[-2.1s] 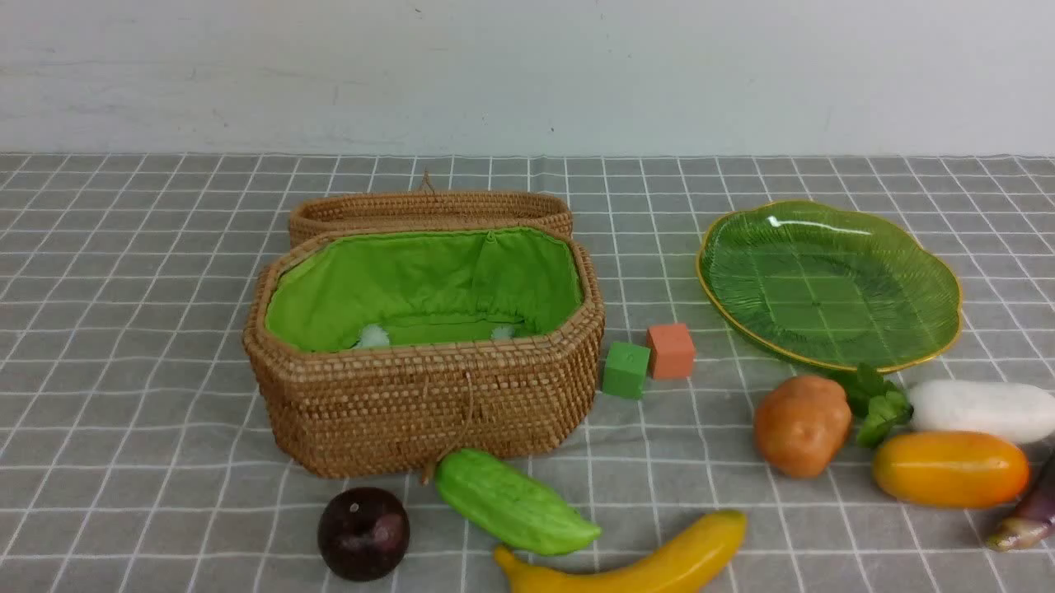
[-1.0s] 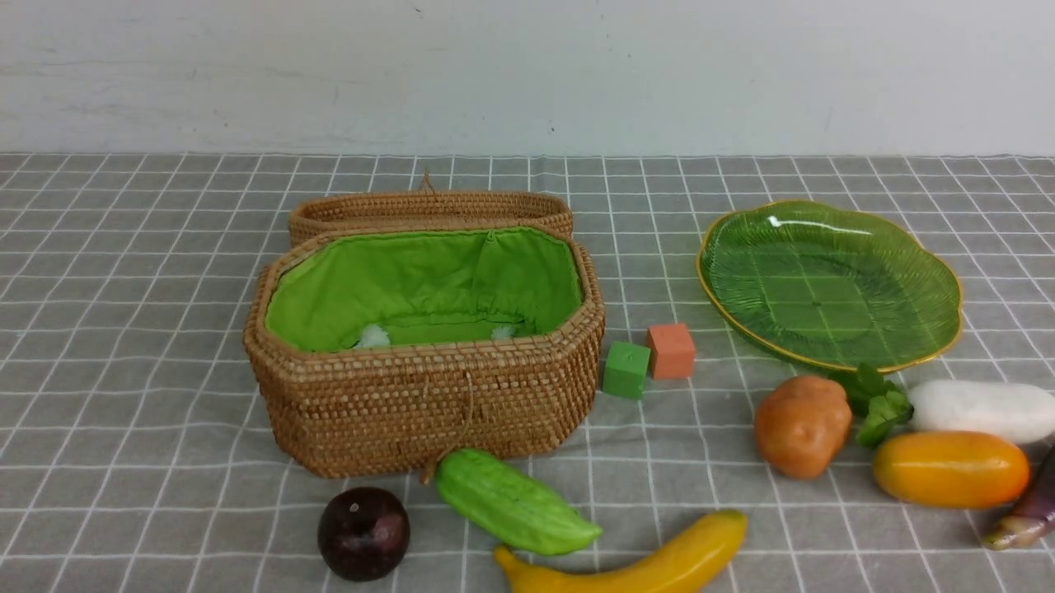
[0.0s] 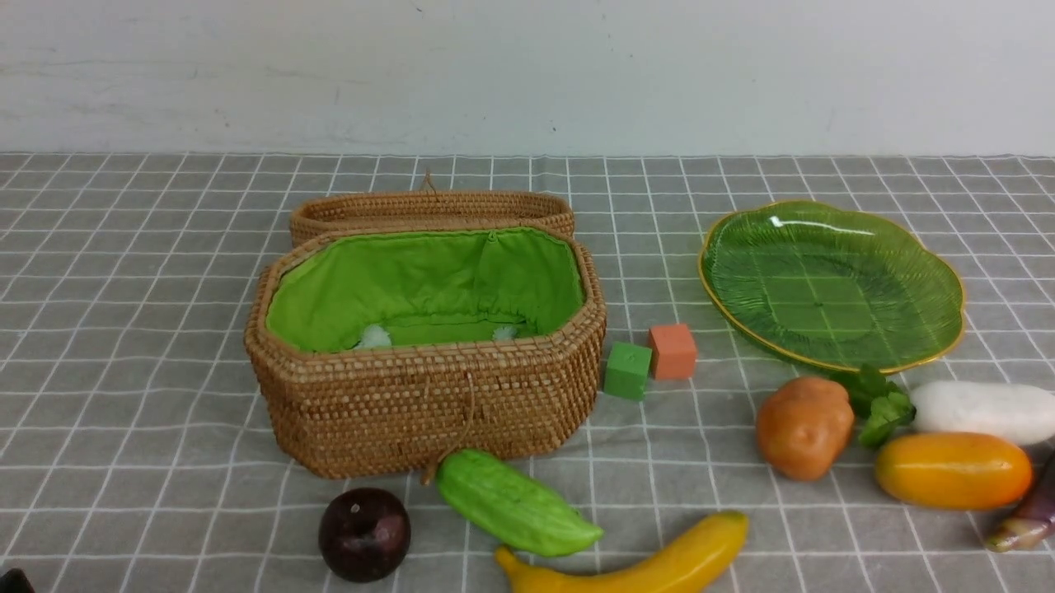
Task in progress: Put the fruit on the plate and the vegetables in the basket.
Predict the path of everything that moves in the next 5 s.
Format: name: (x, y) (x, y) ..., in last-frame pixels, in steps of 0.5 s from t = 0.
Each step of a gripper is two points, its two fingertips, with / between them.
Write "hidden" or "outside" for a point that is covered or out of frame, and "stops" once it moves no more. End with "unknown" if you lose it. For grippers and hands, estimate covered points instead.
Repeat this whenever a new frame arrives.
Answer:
dark purple round fruit: (363, 534) (363, 534) (363, 534) (363, 534) (363, 534) (363, 534) (355, 517) (349, 453) (627, 262) (840, 214) (847, 287)
robot's left gripper: outside/(17, 591) outside outside/(9, 562) outside (60, 429)/(104, 414) (275, 485)/(369, 504) (325, 515)/(397, 532) (313, 434)/(396, 447) (612, 208)/(686, 217) (823, 226)/(895, 234) (812, 261)/(886, 271)

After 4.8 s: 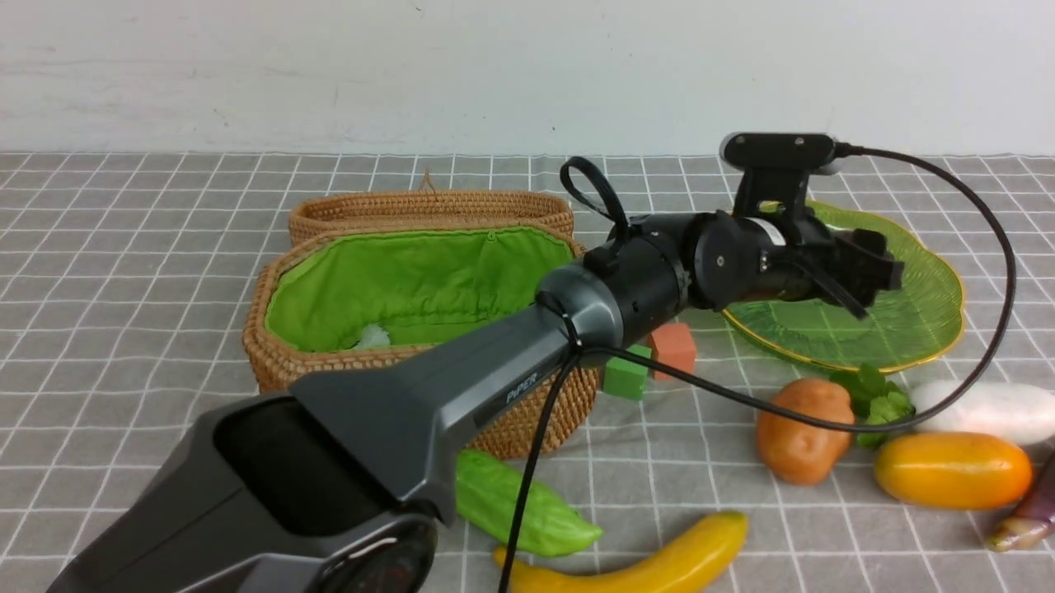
dark purple round fruit: (855, 269) (834, 315) (834, 262) (826, 245) (824, 268) (852, 267) (834, 306) (833, 311) (825, 314) hidden hidden
yellow banana: (635, 568) (635, 568) (635, 568) (635, 568) (635, 568) (635, 568) (635, 568) (635, 568) (612, 579) (656, 496) (749, 349)
robot's left gripper: (816, 255)/(887, 264) (804, 294)/(877, 309) (788, 248)/(860, 266) (786, 239)/(856, 260) (773, 238)/(849, 265) (768, 228)/(824, 254) (552, 169)/(607, 213) (608, 410)/(668, 486) (641, 491)/(691, 565) (633, 546)/(657, 585) (725, 411)/(751, 458)

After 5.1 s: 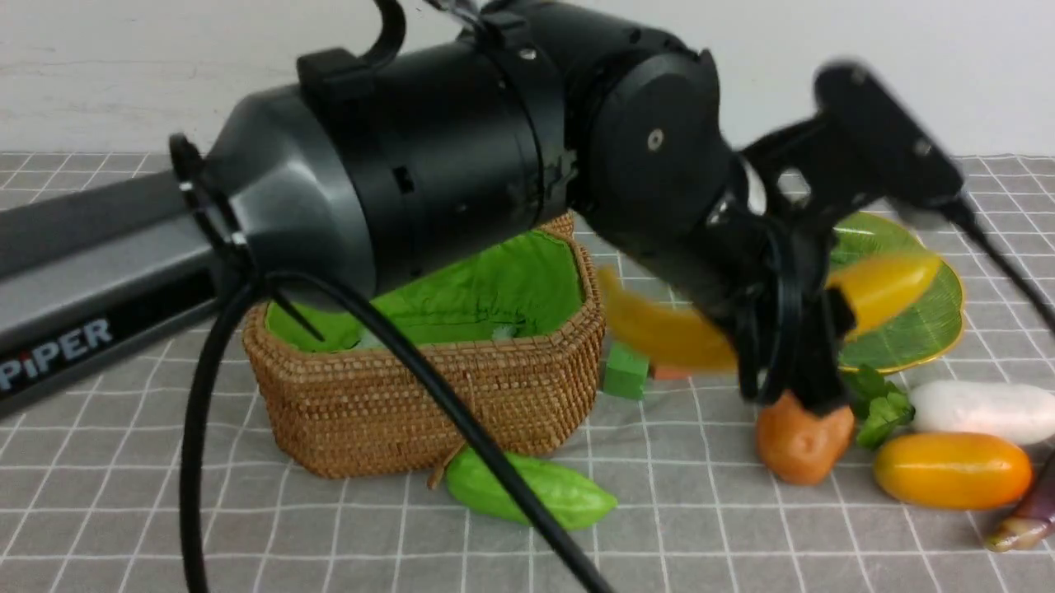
yellow banana: (768, 320) (834, 295) (813, 263) (786, 241) (826, 270) (837, 297) (804, 322) (791, 333) stops
green bitter gourd: (527, 489) (527, 489) (527, 489) (527, 489) (527, 489) (527, 489) (527, 489) (527, 489) (524, 492) (519, 497) (492, 537)
robot's left gripper: (790, 303)/(817, 351) (878, 290)/(889, 333) (851, 289)/(871, 329) (811, 214)/(822, 257) (851, 270)/(865, 308) (847, 251)/(880, 318) (872, 227)/(898, 280) (609, 193)/(625, 221) (562, 460)/(556, 544) (573, 472)/(567, 546) (541, 510)/(544, 571)

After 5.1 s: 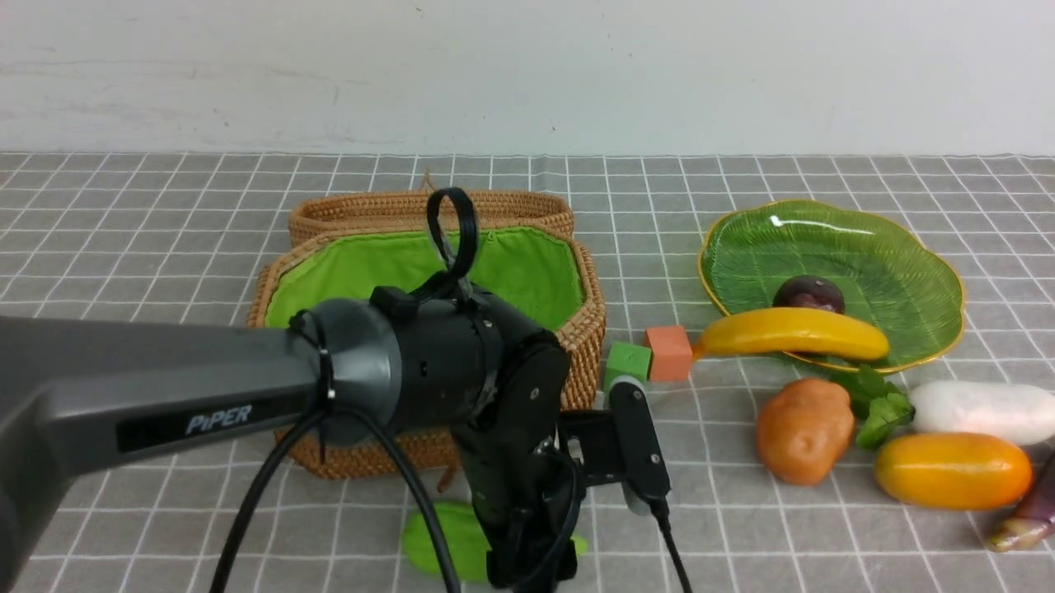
green bitter gourd: (488, 544) (491, 533) (443, 392) (395, 252) (408, 250) (444, 299) (475, 341) stops
robot's left gripper: (537, 518)/(544, 578) (545, 517)/(565, 583) (532, 462)/(555, 538) (418, 142)/(462, 182) (430, 243)/(469, 271) (420, 206)/(482, 249) (385, 231)/(420, 256) (12, 233)/(12, 233) outside outside outside

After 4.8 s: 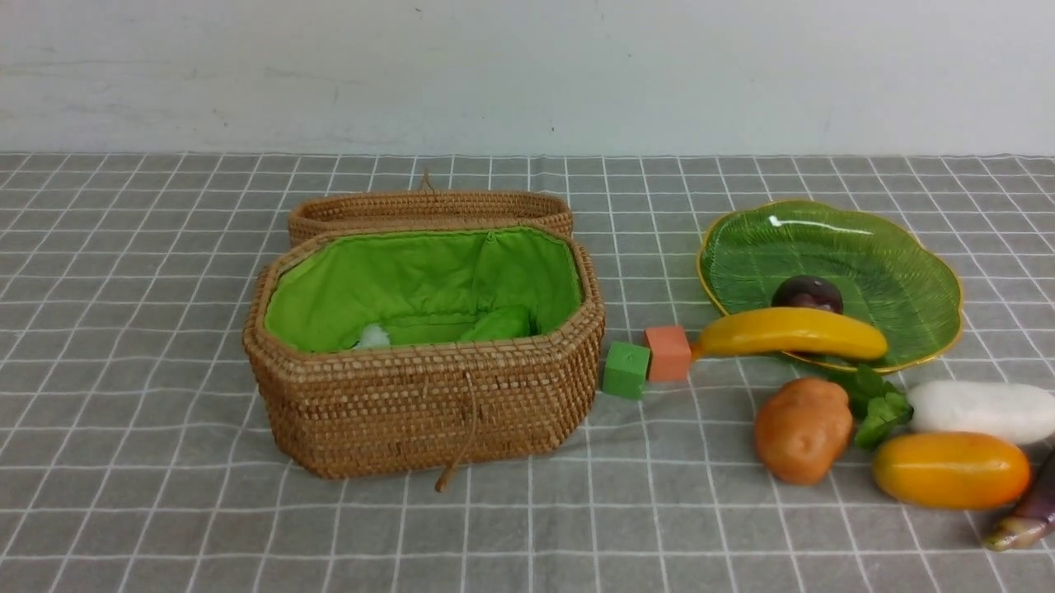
robot's right gripper: outside outside outside outside outside outside outside outside outside (971, 454)/(994, 360) (961, 504)/(956, 420)

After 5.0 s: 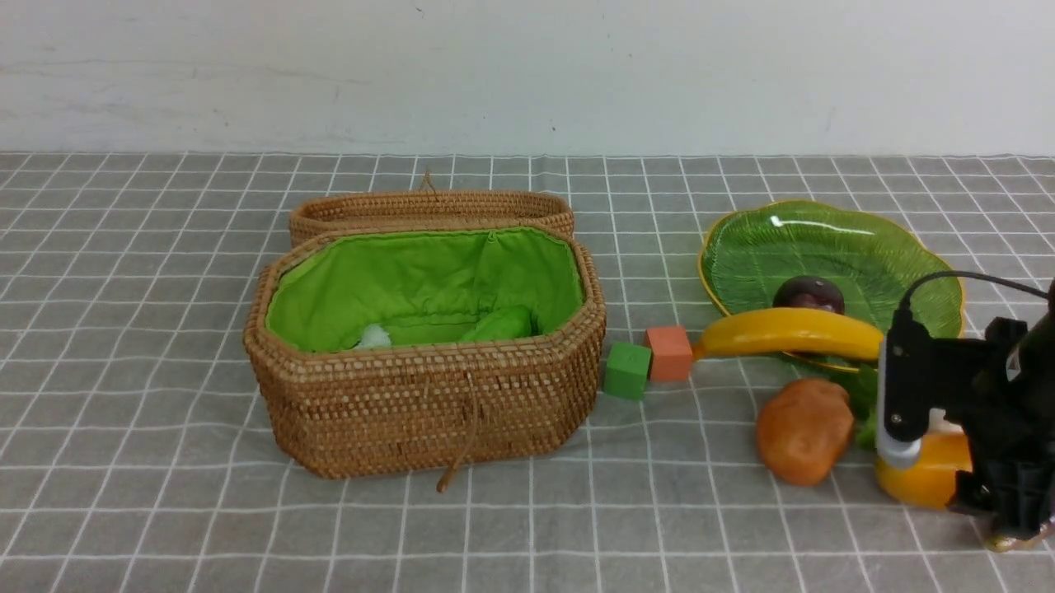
orange mango: (951, 469) (936, 381) (921, 293) (874, 239) (814, 247) (799, 245) stops
brown potato: (803, 428) (803, 428) (803, 428) (803, 428) (803, 428) (803, 428) (791, 420) (803, 431) (715, 401) (551, 336) (422, 296)
robot's right gripper: (961, 504)/(956, 420) (961, 507)/(956, 445) (908, 363)/(928, 310) (851, 250)/(896, 229) (835, 268)/(903, 250) (790, 312)/(865, 332) (759, 402)/(829, 437) (762, 417)/(831, 441) (759, 406)/(829, 415) (524, 208)/(587, 202) (396, 298)/(460, 284)

